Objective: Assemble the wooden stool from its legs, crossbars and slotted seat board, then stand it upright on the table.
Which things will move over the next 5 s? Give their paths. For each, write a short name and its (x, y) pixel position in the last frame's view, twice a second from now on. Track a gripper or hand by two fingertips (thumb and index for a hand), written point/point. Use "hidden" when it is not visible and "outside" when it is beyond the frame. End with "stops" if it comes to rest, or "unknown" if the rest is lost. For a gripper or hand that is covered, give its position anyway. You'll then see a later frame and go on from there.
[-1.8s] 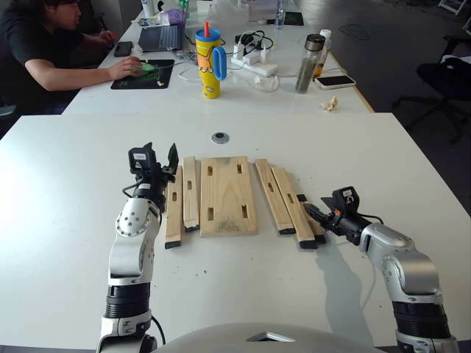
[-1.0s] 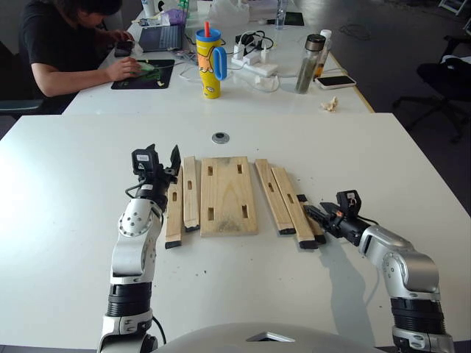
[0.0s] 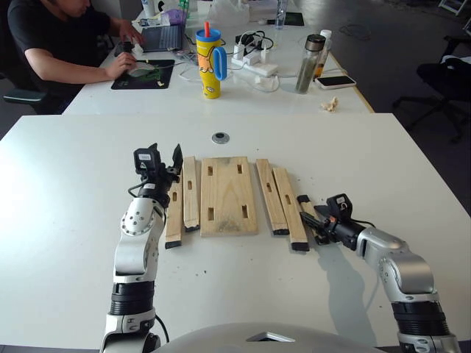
short wooden crossbar: (313, 219) (314, 219) (313, 185) (283, 162) (265, 155) (260, 154) (229, 146) (187, 151) (174, 165) (171, 172) (171, 173)
left gripper: (156, 143)/(179, 143) (160, 143)/(183, 143) (177, 130)/(195, 128) (220, 129)/(237, 126) (245, 130)/(257, 130) (248, 130)/(254, 133) (215, 123)/(220, 126) (169, 130)/(174, 133) (155, 145)/(160, 149) (152, 155)/(157, 158) (154, 155)/(159, 158)
right gripper: (300, 213)/(313, 206) (300, 211)/(313, 204) (302, 174)/(313, 170) (270, 154)/(281, 146) (249, 149)/(260, 139) (245, 148)/(256, 139) (263, 145)/(276, 136) (288, 147)/(303, 139) (292, 148)/(307, 141) (288, 146)/(303, 139) (284, 144)/(299, 137)
hand on the left: (132, 67)/(137, 61) (98, 29)/(105, 31) (93, 34)/(99, 30) (93, 34)/(98, 30) (93, 35)/(98, 30) (92, 39)/(98, 36) (92, 41)/(98, 38) stops

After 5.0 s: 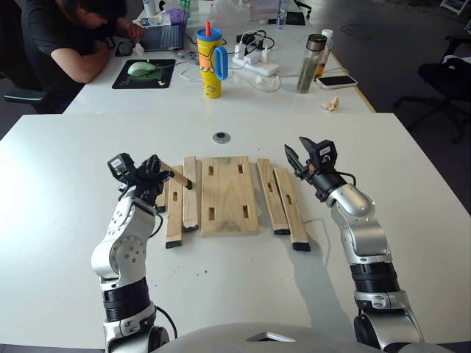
short wooden crossbar: (171, 173) (171, 171) (177, 169) stops
long wooden leg: (174, 207) (171, 207) (165, 207) stops
left gripper: (154, 155)/(159, 158) (155, 152)/(160, 153) (171, 152)/(178, 153) (156, 121)/(167, 122) (154, 93)/(166, 94) (171, 79)/(176, 79) (171, 50)/(176, 53) (172, 86)/(177, 88) (164, 100)/(169, 100) (159, 115)/(174, 117) (170, 146)/(182, 149)
right gripper: (284, 144)/(299, 137) (281, 146)/(296, 138) (274, 150)/(288, 142) (270, 152)/(284, 144) (267, 154)/(280, 146) stops

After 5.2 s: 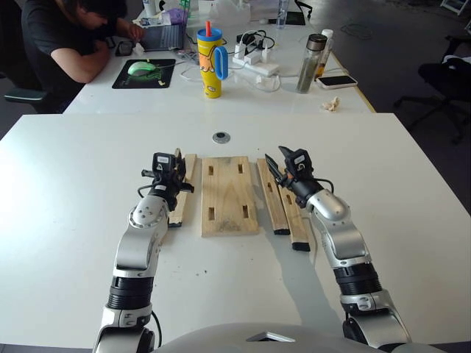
short wooden crossbar: (180, 168) (202, 145) (223, 126) (244, 128) (254, 139) (254, 137) (249, 143) (242, 154) (233, 171) (222, 193) (226, 184)
long wooden leg: (183, 190) (210, 169) (240, 152) (271, 159) (280, 173) (281, 169) (280, 168) (277, 168) (270, 174) (261, 185) (264, 179)
left gripper: (174, 153)/(182, 154) (191, 122)/(201, 130) (208, 99)/(221, 110) (227, 103)/(240, 109) (239, 113)/(250, 119) (233, 105)/(244, 111) (229, 135)/(239, 146) (226, 192)/(233, 212) (227, 214)/(233, 236) (230, 212)/(235, 233) (231, 206)/(238, 225)
right gripper: (265, 154)/(278, 146) (269, 146)/(280, 142) (275, 140)/(287, 139) (289, 145)/(307, 136) (291, 137)/(309, 132) (294, 136)/(306, 133) (290, 136)/(297, 138) (282, 138)/(283, 145) (269, 149)/(268, 163) (253, 166)/(251, 189) (255, 169)/(251, 191)
hand on the left: (94, 43)/(100, 40) (94, 43)/(100, 40) (94, 43)/(100, 40) (93, 43)/(99, 40) (93, 43)/(99, 40) (93, 43)/(99, 40) (94, 43)/(100, 40) (95, 43)/(101, 40) (96, 45)/(102, 42) (99, 49)/(105, 46) (102, 52)/(108, 49)
hand on the right: (136, 40)/(144, 35) (136, 40)/(144, 35) (136, 40)/(143, 35) (135, 40)/(142, 36) (135, 40)/(142, 36) (135, 40)/(142, 36) (135, 40)/(143, 36) (136, 40)/(144, 36) (137, 42)/(145, 39) (138, 47)/(146, 43) (141, 50)/(149, 46)

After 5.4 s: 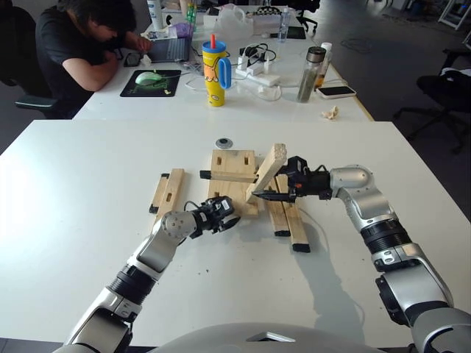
short wooden crossbar: (229, 176) (224, 165) (224, 164) (220, 163) (209, 164) (208, 167) (218, 172) (230, 173) (230, 175) stops
long wooden leg: (266, 174) (258, 157) (259, 157) (253, 155) (242, 154) (242, 158) (252, 162) (265, 162) (266, 163) stops
long wooden leg: (274, 199) (271, 199) (270, 199) (269, 199) (267, 199) (267, 199) (270, 181) (289, 111) (272, 132) (254, 153) (249, 190)
slotted wooden seat board: (233, 183) (224, 174) (223, 174) (219, 174) (210, 175) (209, 177) (216, 181) (224, 183) stops
left gripper: (232, 201)/(241, 218) (230, 192)/(239, 204) (228, 193)/(238, 204) (226, 192)/(235, 204) (216, 194)/(225, 205) (215, 197)/(224, 209) (221, 201)/(230, 215) (229, 199)/(239, 216) (229, 190)/(238, 211) (228, 181)/(237, 206) (220, 170)/(232, 188)
right gripper: (257, 171)/(251, 193) (282, 168)/(278, 188) (309, 28)/(316, 31) (287, 62)/(296, 62) (267, 170)/(274, 170) (258, 206)/(276, 203) (262, 193)/(279, 190) (284, 134)/(299, 131) (274, 159)/(287, 150) (264, 184)/(275, 169) (262, 219)/(269, 201)
hand on the left: (105, 54)/(110, 51) (98, 46)/(102, 39) (93, 47)/(97, 41) (91, 49)/(95, 42) (90, 50)/(93, 44) (93, 51)/(97, 45) (103, 50)/(108, 46) (106, 48)/(110, 43) (102, 45)/(106, 40) (98, 42)/(102, 37) (96, 40)/(100, 35)
hand on the right: (144, 51)/(151, 48) (137, 50)/(144, 46) (134, 51)/(141, 47) (133, 53)/(141, 49) (132, 54)/(139, 50) (135, 52)/(142, 49) (142, 52)/(149, 49) (144, 49)/(152, 45) (141, 45)/(149, 41) (138, 41)/(146, 38) (136, 40)/(144, 36)

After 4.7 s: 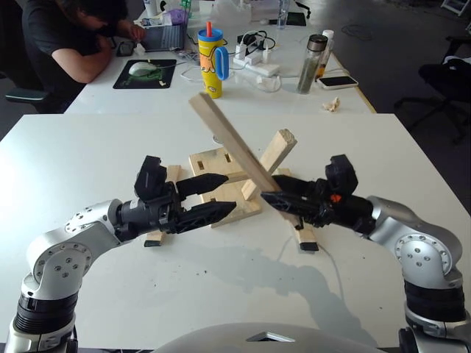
short wooden crossbar: (231, 177) (231, 177) (231, 177) (231, 177) (231, 177) (238, 170) (244, 164) (246, 164) (248, 163) (249, 163) (252, 165)
long wooden leg: (269, 165) (269, 165) (269, 165) (269, 165) (269, 165) (272, 155) (275, 150) (278, 150) (281, 151) (284, 152) (286, 156)
long wooden leg: (247, 161) (250, 199) (252, 214) (231, 214) (182, 192) (171, 173) (182, 168) (193, 168) (204, 167) (214, 168) (220, 168)
slotted wooden seat board: (224, 185) (224, 185) (224, 185) (224, 185) (224, 185) (225, 180) (228, 177) (231, 176) (235, 175) (238, 175) (242, 177)
left gripper: (228, 178)/(236, 204) (221, 168)/(230, 184) (223, 169)/(228, 183) (204, 179)/(208, 188) (160, 163)/(164, 172) (148, 147)/(154, 156) (161, 143)/(169, 153) (179, 143)/(187, 155) (197, 143)/(205, 157) (210, 143)/(219, 160) (218, 145)/(227, 160)
right gripper: (261, 194)/(271, 176) (264, 227)/(270, 208) (269, 240)/(272, 219) (270, 239)/(271, 218) (254, 231)/(260, 214) (245, 219)/(257, 205) (243, 213)/(256, 199) (239, 213)/(252, 199) (235, 213)/(247, 198) (230, 215)/(241, 199) (226, 221)/(238, 205)
hand on the left: (96, 40)/(101, 35) (97, 39)/(101, 33) (99, 37)/(103, 30) (99, 37)/(103, 31) (99, 37)/(103, 32) (97, 39)/(101, 33) (95, 41)/(100, 36) (95, 44)/(101, 40) (94, 47)/(101, 43) (96, 49)/(103, 46) (101, 59)/(107, 55)
hand on the right: (137, 40)/(144, 36) (136, 40)/(144, 36) (136, 40)/(143, 36) (135, 40)/(143, 36) (136, 40)/(143, 36) (136, 40)/(144, 36) (137, 41)/(144, 37) (138, 42)/(145, 38) (139, 42)/(146, 39) (141, 43)/(148, 40) (146, 52)/(154, 49)

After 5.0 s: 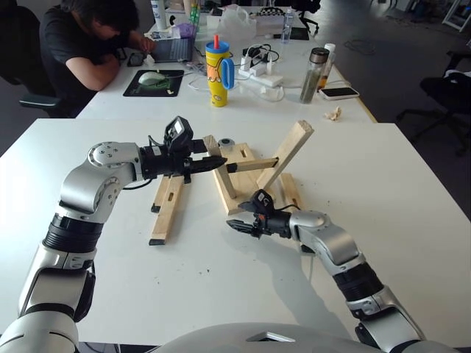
short wooden crossbar: (252, 165) (254, 164) (254, 164) (254, 165) (253, 165) (247, 163) (244, 160) (242, 158) (240, 157) (241, 155) (244, 152)
long wooden leg: (286, 156) (286, 156) (287, 156) (288, 157) (286, 155) (280, 152) (277, 149) (276, 150) (273, 150) (275, 148) (280, 145)
long wooden leg: (220, 168) (222, 167) (222, 167) (222, 167) (221, 166) (216, 164) (212, 161) (210, 156) (208, 154) (209, 152) (211, 149)
slotted wooden seat board: (242, 177) (244, 177) (244, 177) (244, 177) (243, 177) (239, 175) (237, 172) (237, 169) (236, 168) (237, 167) (239, 163)
left gripper: (218, 145)/(227, 160) (219, 143)/(228, 158) (219, 143)/(228, 158) (220, 143)/(228, 158) (218, 142)/(227, 158) (212, 141)/(221, 156) (201, 143)/(211, 158) outside outside (189, 98)/(201, 102) (157, 141)/(163, 140)
right gripper: (226, 221)/(238, 205) (230, 183)/(239, 171) (238, 143)/(244, 139) (235, 147)/(239, 146) (242, 149)/(246, 147) (241, 173)/(247, 169) (241, 193)/(248, 188) (238, 191)/(245, 185) (235, 189)/(243, 183) (236, 177)/(243, 172) (241, 154)/(245, 151)
hand on the left: (101, 59)/(107, 55) (101, 60)/(107, 56) (101, 59)/(108, 55) (101, 59)/(107, 56) (97, 60)/(104, 57) (92, 60)/(99, 57) (90, 59)/(97, 56) (91, 59)/(98, 56) (91, 64)/(98, 61) (92, 64)/(100, 62) (94, 55)/(102, 52)
hand on the right: (146, 52)/(154, 49) (146, 53)/(154, 49) (146, 53)/(154, 49) (147, 53)/(154, 50) (145, 54)/(152, 50) (139, 54)/(146, 50) (135, 54)/(142, 50) (134, 53)/(142, 49) (134, 54)/(141, 50) (136, 50)/(143, 46) (138, 41)/(146, 37)

